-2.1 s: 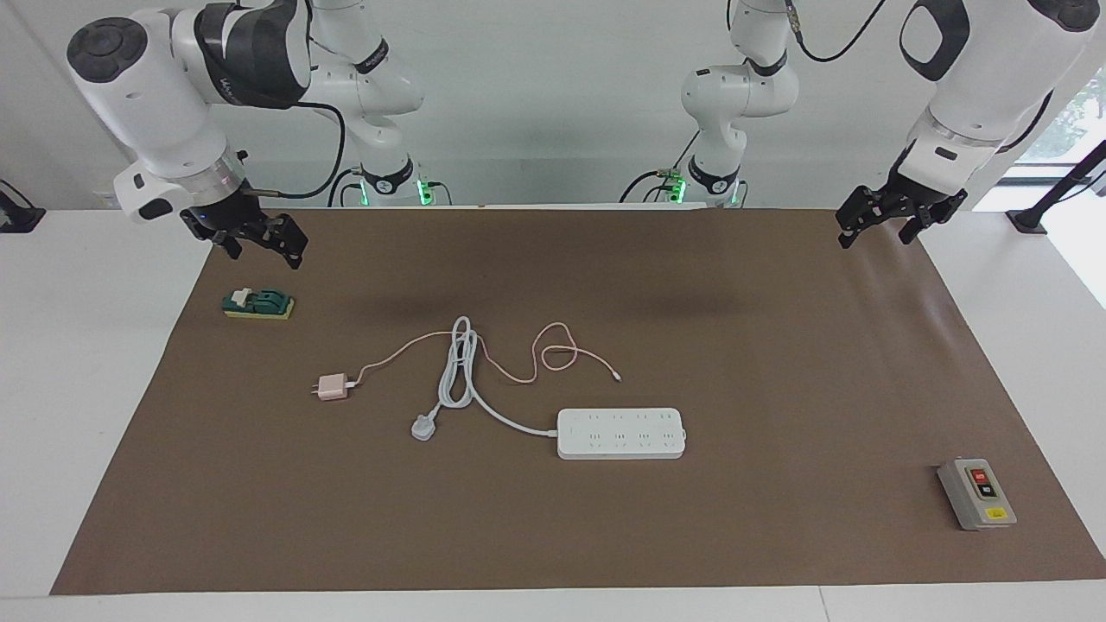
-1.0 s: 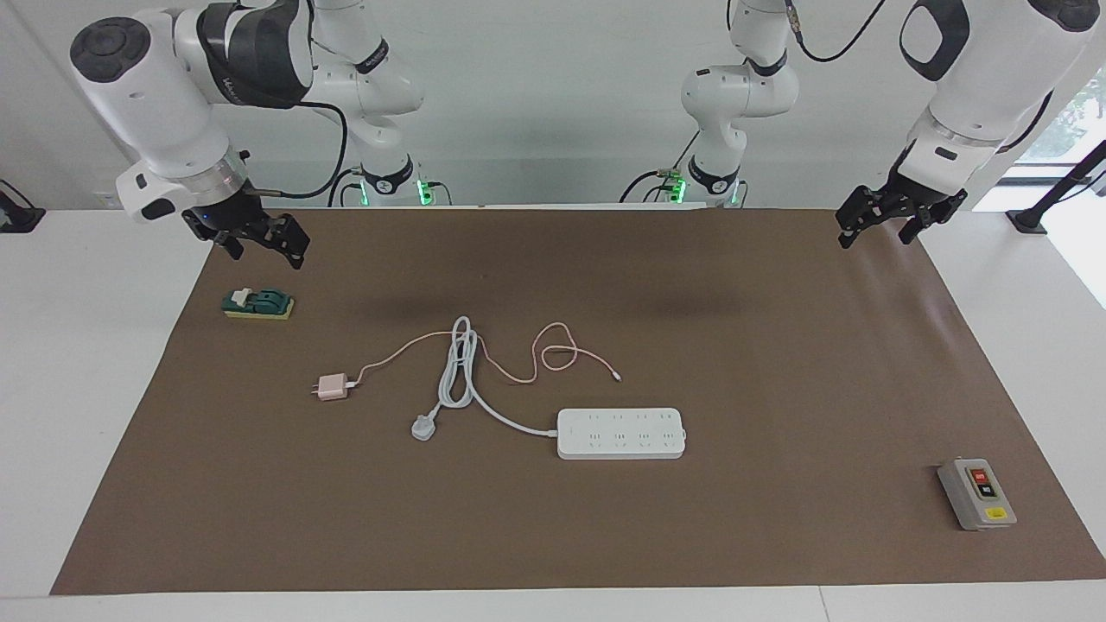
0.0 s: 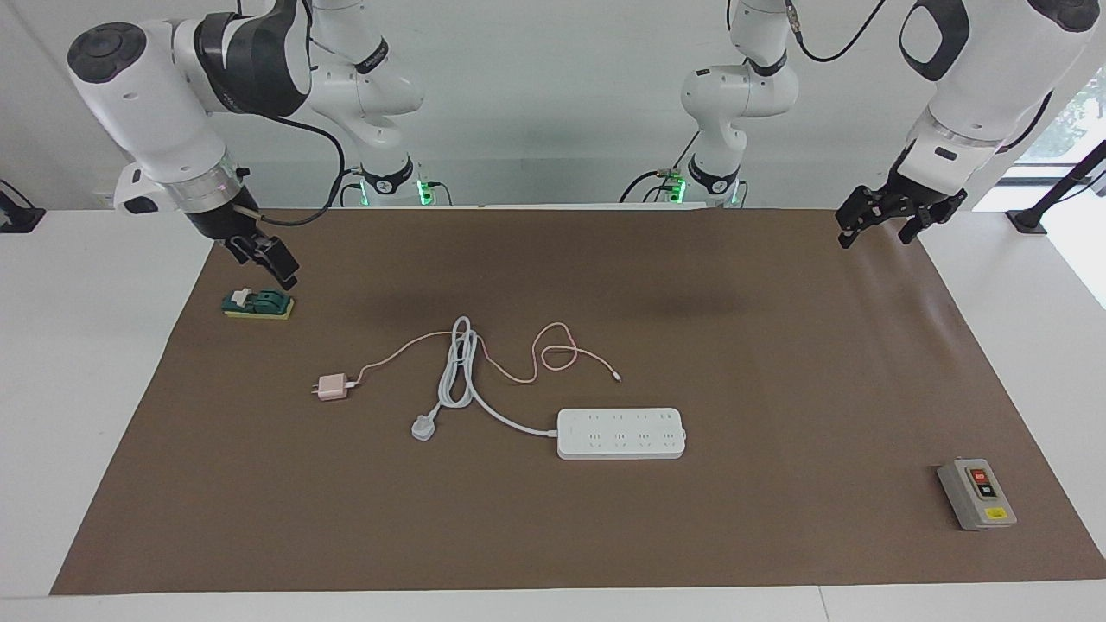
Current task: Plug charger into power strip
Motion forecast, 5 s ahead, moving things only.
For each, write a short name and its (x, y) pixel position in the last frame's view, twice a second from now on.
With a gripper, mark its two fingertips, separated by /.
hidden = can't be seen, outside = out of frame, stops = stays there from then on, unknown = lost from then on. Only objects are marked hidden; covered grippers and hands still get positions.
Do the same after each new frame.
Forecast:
robot's left gripper: (847, 242)/(902, 237) (838, 236)/(894, 233) (805, 233)/(857, 236) (737, 260)/(771, 279) (683, 279)/(696, 308) (667, 304)/(667, 335) (643, 289)/(635, 323) (624, 291)/(617, 320) (602, 292)/(595, 320) stops
robot's right gripper: (247, 260)/(289, 284) (261, 260)/(289, 289) (273, 274)/(288, 310) (291, 270)/(290, 314) (312, 294)/(305, 340) (312, 318)/(313, 362) (316, 357)/(315, 402) (326, 368)/(321, 411) (328, 361)/(326, 402) stops

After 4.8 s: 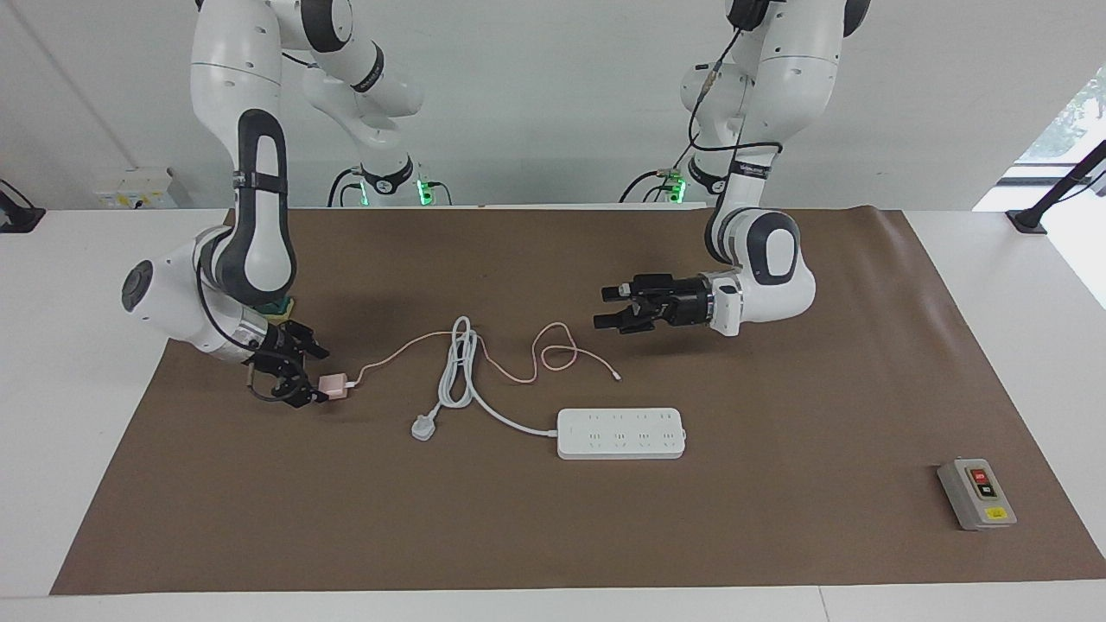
pink charger with cable: (332, 387) (337, 378) (361, 376) (396, 368) (461, 332) (514, 304) (544, 293) (551, 301) (551, 312) stops
robot's left gripper: (607, 296)/(598, 322) (609, 295)/(599, 322) (615, 296)/(603, 323) (614, 298)/(603, 325) (615, 297)/(605, 327) (613, 297)/(605, 331) (613, 297)/(605, 331) (603, 300)/(598, 333) (587, 300)/(586, 333) (579, 300)/(579, 333) (566, 300)/(569, 332)
robot's right gripper: (326, 358)/(325, 398) (329, 371)/(329, 391) (335, 373)/(333, 394) (394, 361)/(392, 384) (459, 324)/(458, 347) (516, 293)/(518, 315) (537, 286)/(541, 308) (539, 295)/(544, 318) (540, 305)/(545, 328) stops

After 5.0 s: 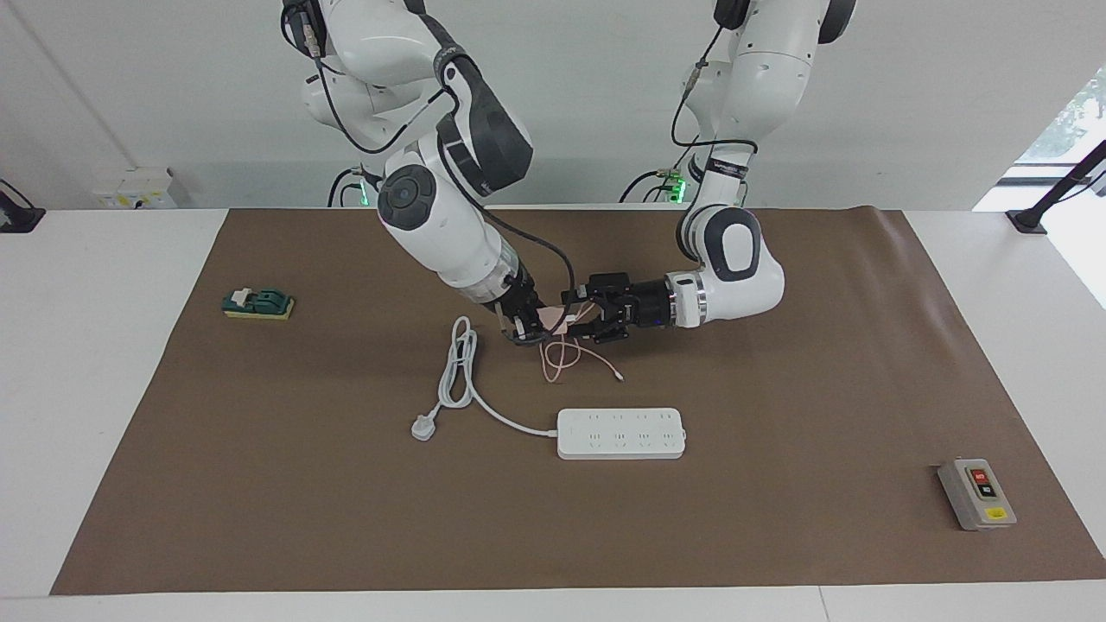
robot's left gripper: (565, 299)/(568, 332) (563, 301)/(565, 328) (555, 305)/(559, 330) (557, 305)/(558, 330) (559, 306)/(560, 332) (561, 307)/(562, 332) (564, 312)/(565, 336) (563, 309)/(563, 334) (558, 307)/(558, 332) (580, 314)/(577, 342) (581, 316)/(578, 344)

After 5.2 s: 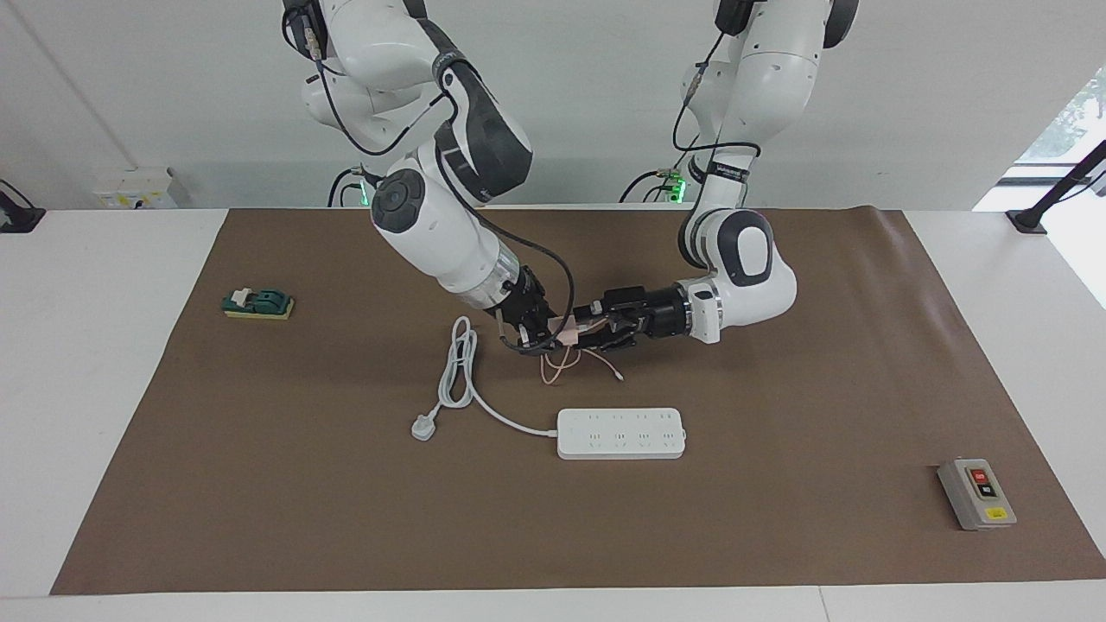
pink charger with cable: (563, 332) (562, 332) (562, 332) (563, 332) (577, 342) (614, 362) (716, 368) (762, 351) (796, 339) (804, 333) (784, 333)
robot's left gripper: (579, 316)/(576, 343) (571, 319)/(569, 341) (565, 329)/(565, 338) (566, 329)/(566, 339) (577, 336)/(578, 345) (614, 360)/(618, 369) (718, 365)/(729, 370) (770, 343)/(784, 347) (800, 336)/(816, 339) (805, 330)/(821, 331) (772, 334)/(786, 331)
robot's right gripper: (553, 322)/(556, 346) (553, 322)/(556, 346) (552, 322)/(555, 346) (553, 322)/(556, 346) (548, 313)/(553, 355) (533, 302)/(538, 350) (519, 291)/(523, 339) (472, 292)/(493, 330) (380, 291)/(424, 307) (296, 271)/(355, 269) (252, 253)/(317, 242)

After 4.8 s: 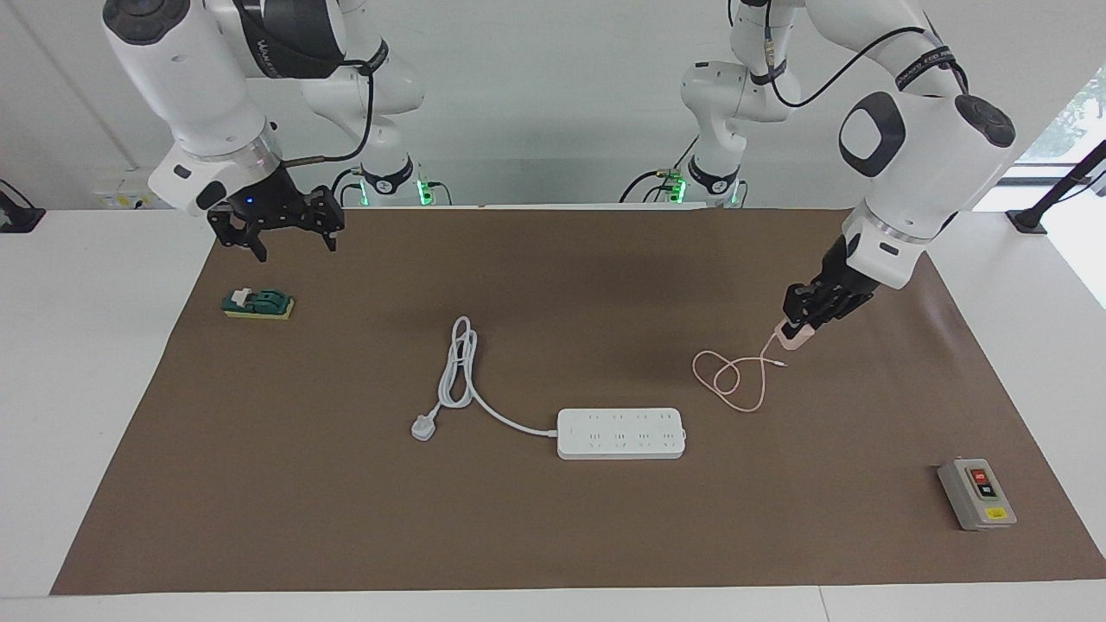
pink charger with cable: (795, 333) (759, 332) (743, 335) (713, 365) (694, 399) (677, 397) (672, 401) stops
robot's left gripper: (788, 333)/(803, 331) (757, 335)/(768, 327) (749, 345)/(752, 332) (713, 372)/(713, 358) (703, 409)/(701, 393) (686, 407)/(684, 391) (682, 409)/(680, 394) (681, 412)/(679, 397) stops
robot's right gripper: (265, 256)/(329, 246) (249, 249)/(315, 236) (243, 247)/(309, 235) (221, 241)/(288, 231) (214, 237)/(280, 228) (212, 235)/(279, 226) (209, 231)/(275, 223) (222, 240)/(286, 231) stops

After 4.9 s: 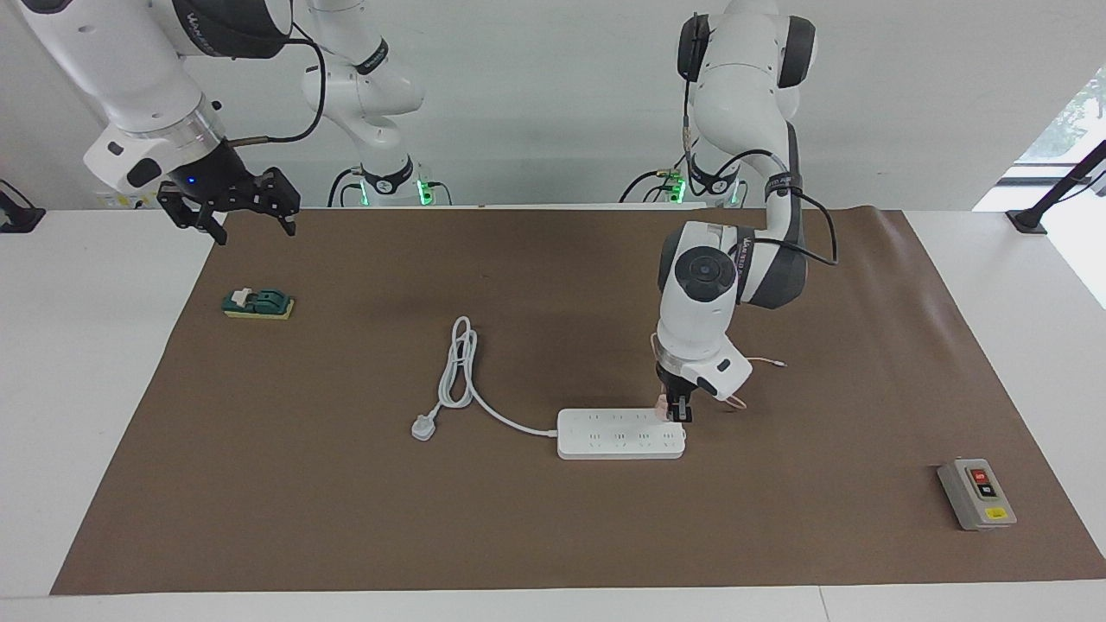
robot's left gripper: (673, 416)/(672, 400) (674, 416)/(673, 401) (675, 417)/(673, 402) (673, 417)/(671, 402) (672, 417)/(671, 402) (671, 417)/(670, 402) (671, 417)/(670, 402) (672, 418)/(671, 403) (672, 418)/(671, 404) (674, 427)/(672, 399) (699, 418)/(696, 373)

